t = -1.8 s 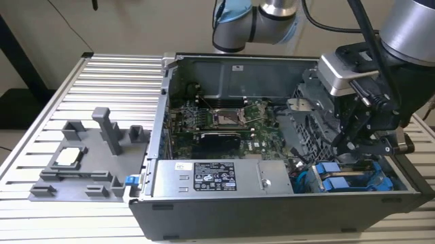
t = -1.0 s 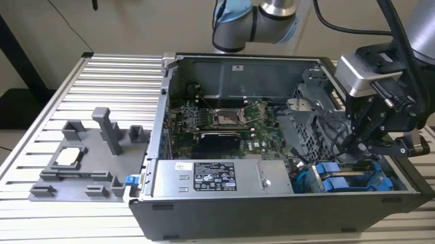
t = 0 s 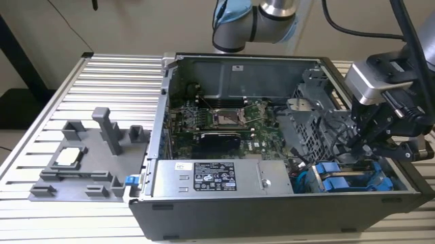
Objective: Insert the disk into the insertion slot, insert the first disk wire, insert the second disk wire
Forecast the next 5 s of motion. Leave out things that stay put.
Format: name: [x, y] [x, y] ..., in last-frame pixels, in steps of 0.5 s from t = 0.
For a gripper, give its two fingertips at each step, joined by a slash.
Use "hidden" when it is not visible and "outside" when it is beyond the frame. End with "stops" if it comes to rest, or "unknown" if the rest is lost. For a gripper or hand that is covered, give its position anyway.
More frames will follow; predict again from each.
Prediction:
gripper: [356, 146]/[358, 149] [356, 148]/[358, 151] [356, 150]/[358, 154] [357, 151]/[359, 154] [356, 152]/[358, 155] [355, 154]/[357, 157] [355, 155]/[356, 159] stops

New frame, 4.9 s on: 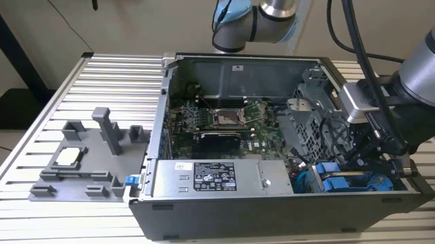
gripper: [353, 158]/[355, 162] [353, 158]/[354, 162] [352, 159]/[354, 162] [352, 159]/[353, 162] [352, 158]/[354, 162] [352, 159]/[354, 162] [352, 159]/[354, 162] [352, 157]/[356, 164] [354, 154]/[357, 162] [358, 149]/[362, 157] [363, 143]/[367, 151]

